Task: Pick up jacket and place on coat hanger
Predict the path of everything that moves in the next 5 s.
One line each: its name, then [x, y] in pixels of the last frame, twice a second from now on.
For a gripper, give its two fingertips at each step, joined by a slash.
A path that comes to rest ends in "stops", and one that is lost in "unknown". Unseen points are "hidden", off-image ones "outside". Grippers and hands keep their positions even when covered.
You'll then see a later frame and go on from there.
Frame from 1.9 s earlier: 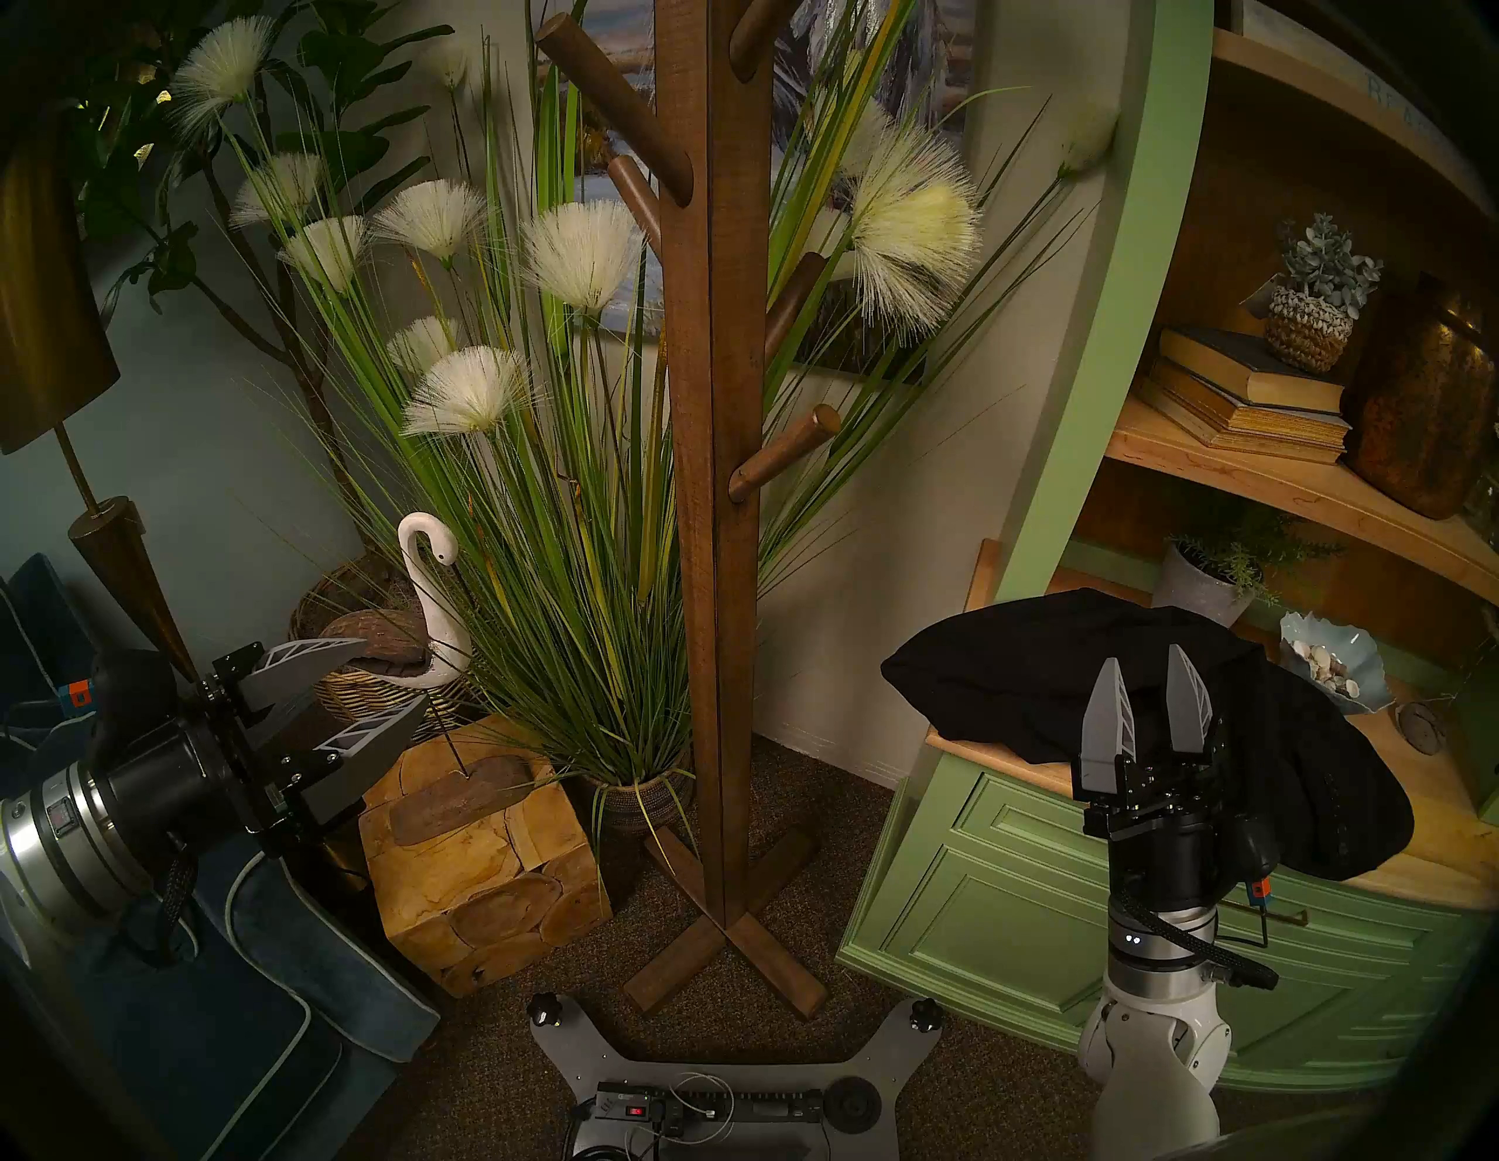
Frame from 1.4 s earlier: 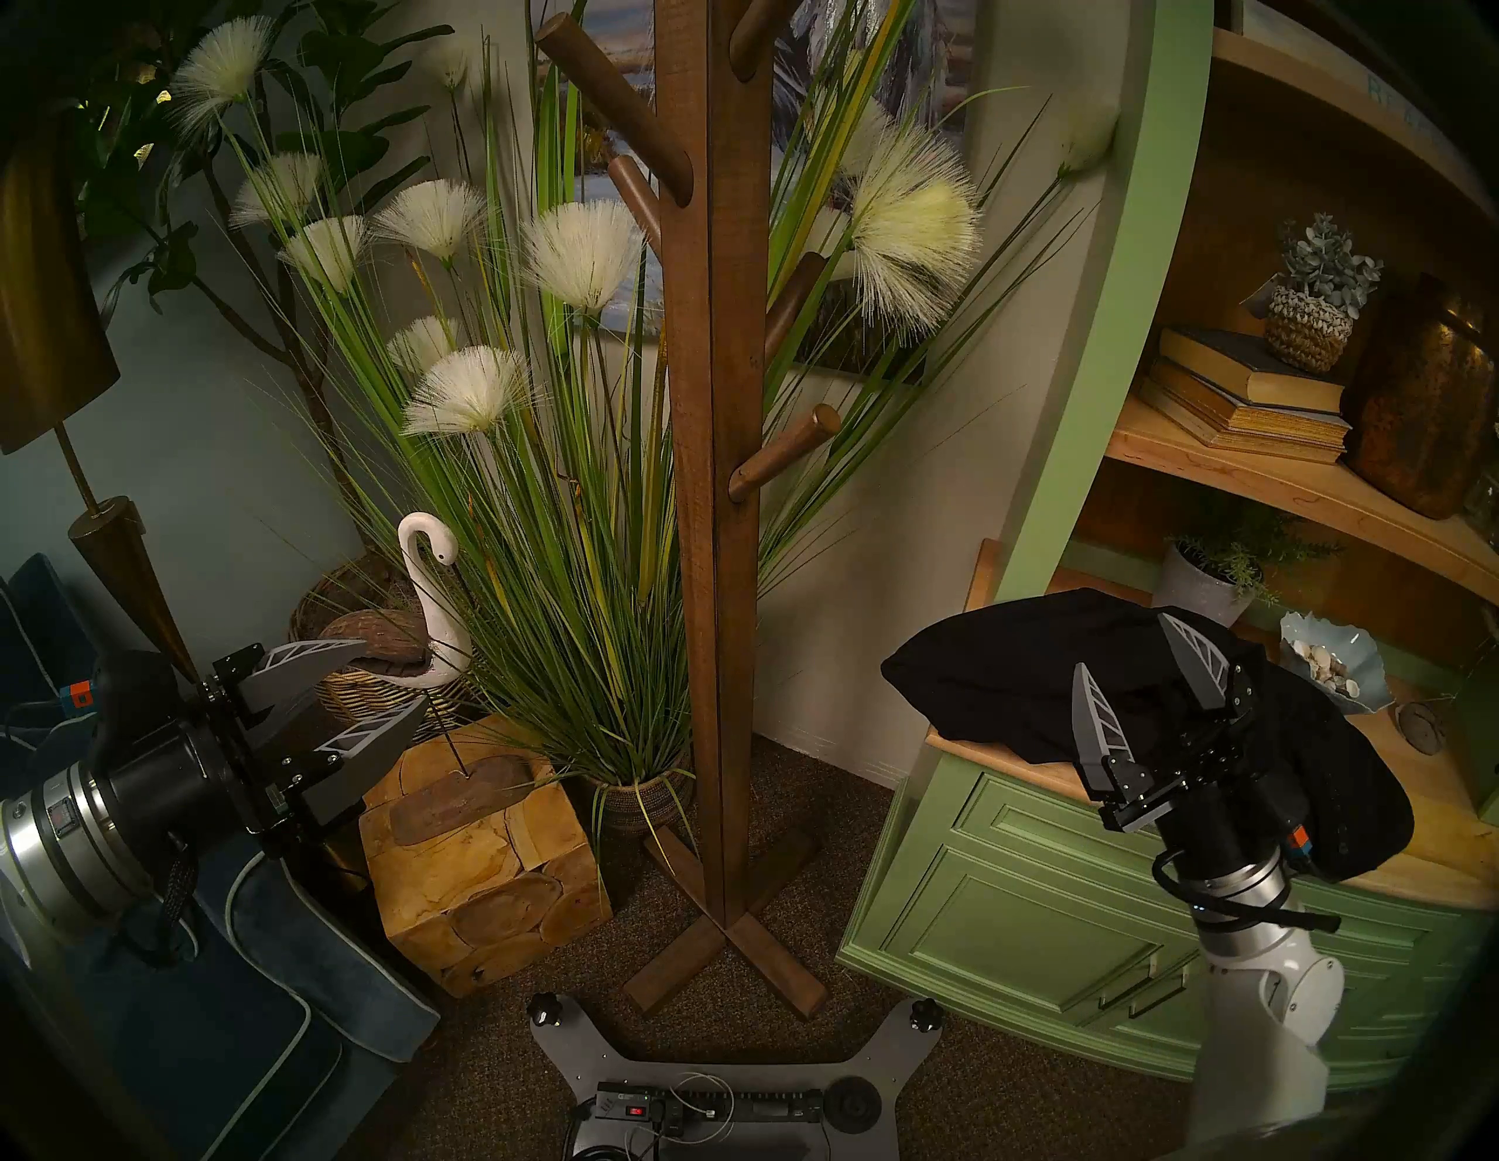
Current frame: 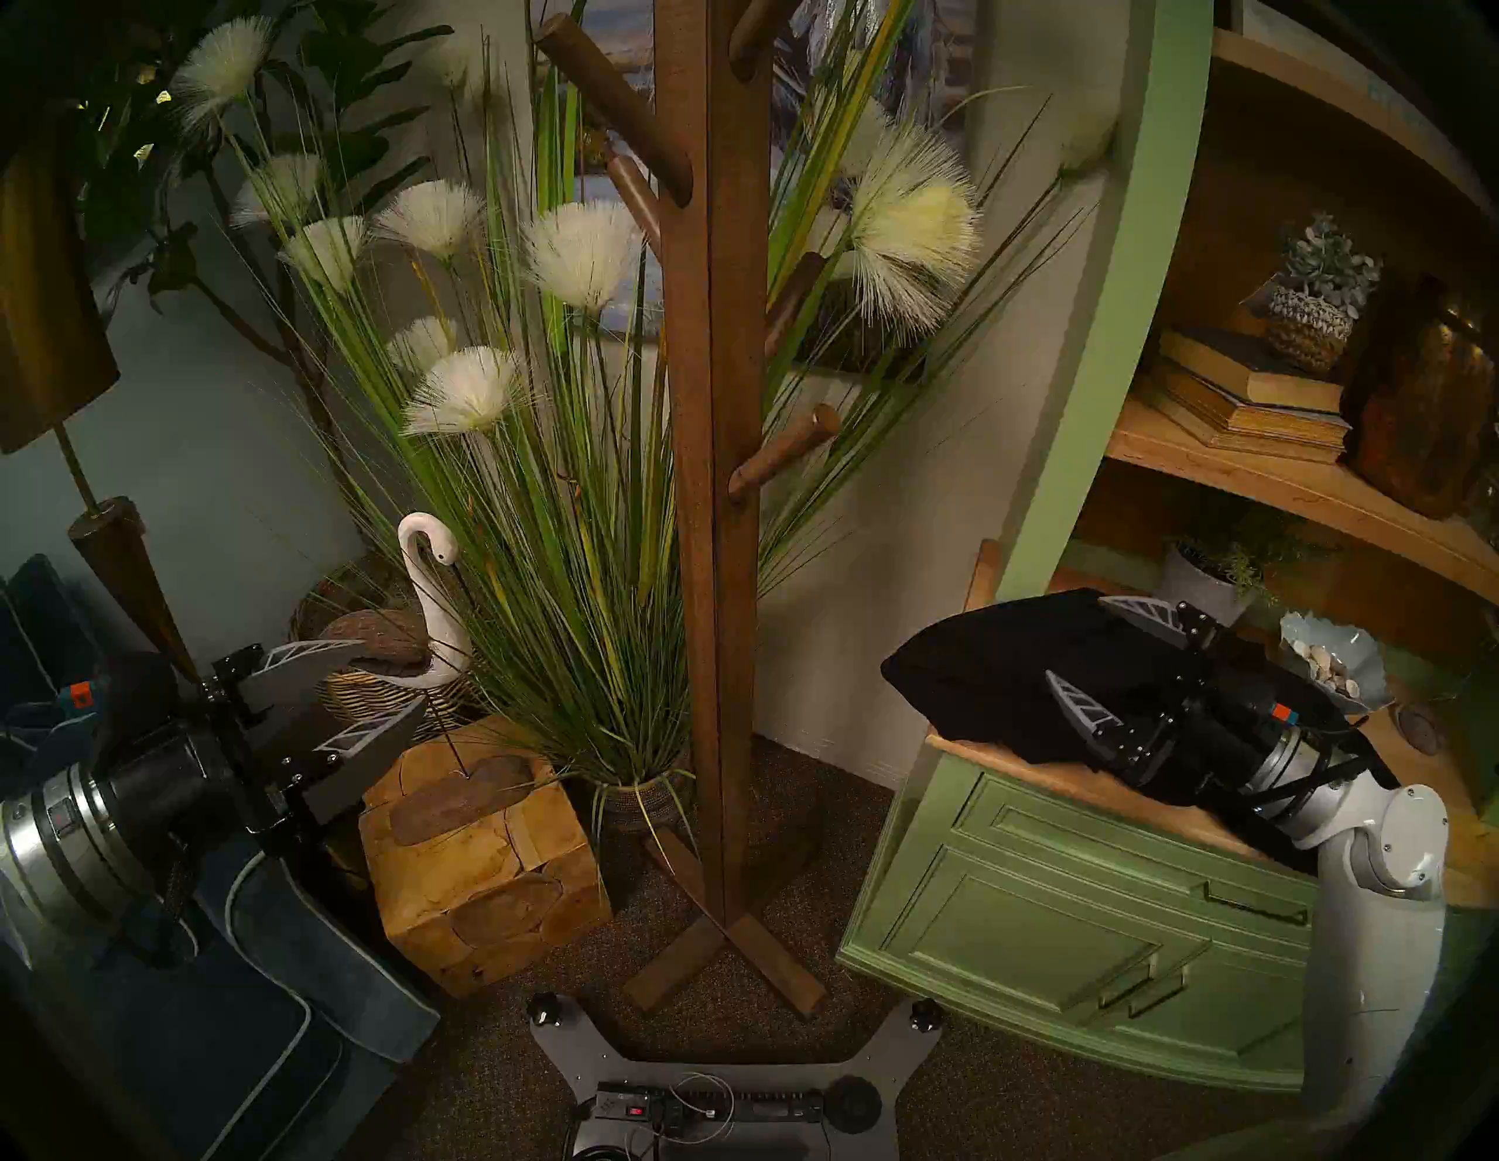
black jacket: [1157, 714] [1157, 714] [1157, 714] [1157, 714] [1157, 714] [1156, 714] [1151, 717] [1142, 721] [1134, 726] [1094, 737] [1056, 741]
robot's right gripper: [1146, 628]/[1096, 699] [1092, 676]/[1066, 758] [1097, 654]/[1073, 729] [1101, 635]/[1075, 705] [1097, 658]/[1075, 722] [1074, 657]/[1055, 719] [1063, 683]/[1048, 733] [1080, 724]/[1079, 726] [1064, 682]/[1062, 685] [1041, 684]/[1040, 687] [1050, 631]/[1048, 634]

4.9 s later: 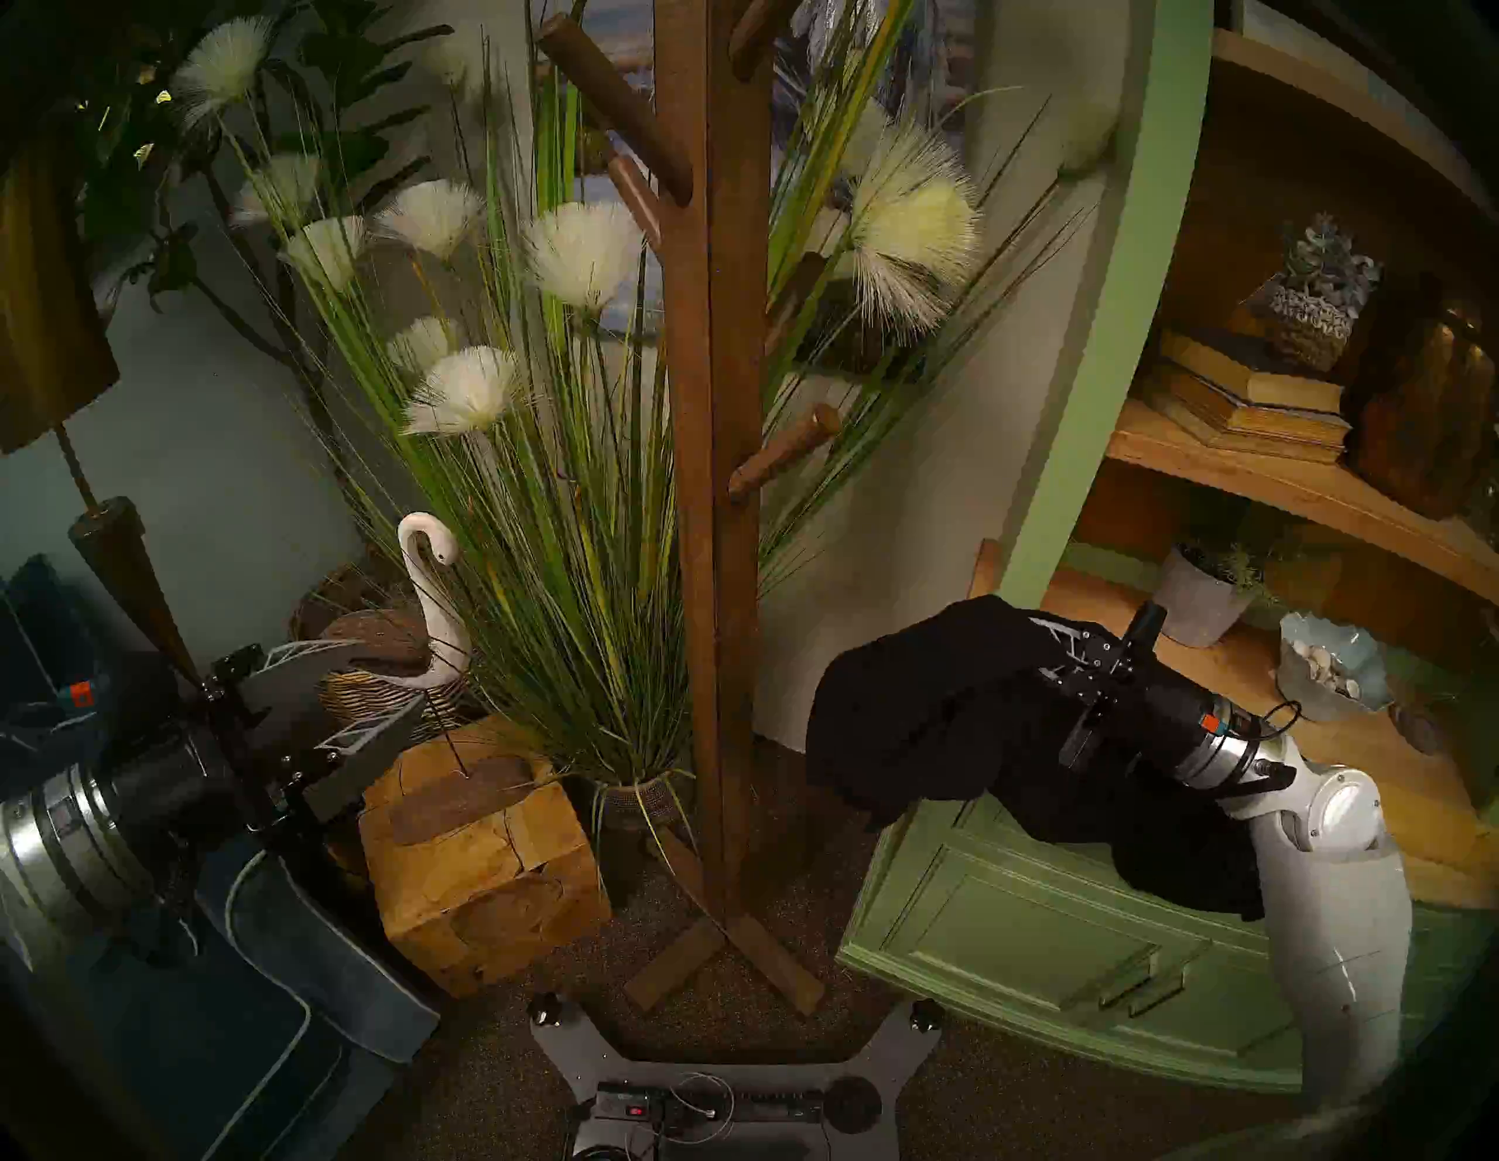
black jacket: [1061, 749] [1038, 709] [1012, 599] [955, 580] [898, 561] [847, 553] [819, 589] [792, 618] [779, 634] [785, 640] [785, 646]
robot's right gripper: [1048, 648]/[1046, 652] [1064, 542]/[1061, 546] [1101, 421]/[1098, 424] [1150, 311]/[1147, 313] [1059, 283]/[1055, 286] [915, 325]/[911, 328] [874, 393]/[871, 395] [871, 463]/[868, 467] [909, 447]/[851, 518] [907, 536]/[860, 608] [965, 631]/[924, 705]

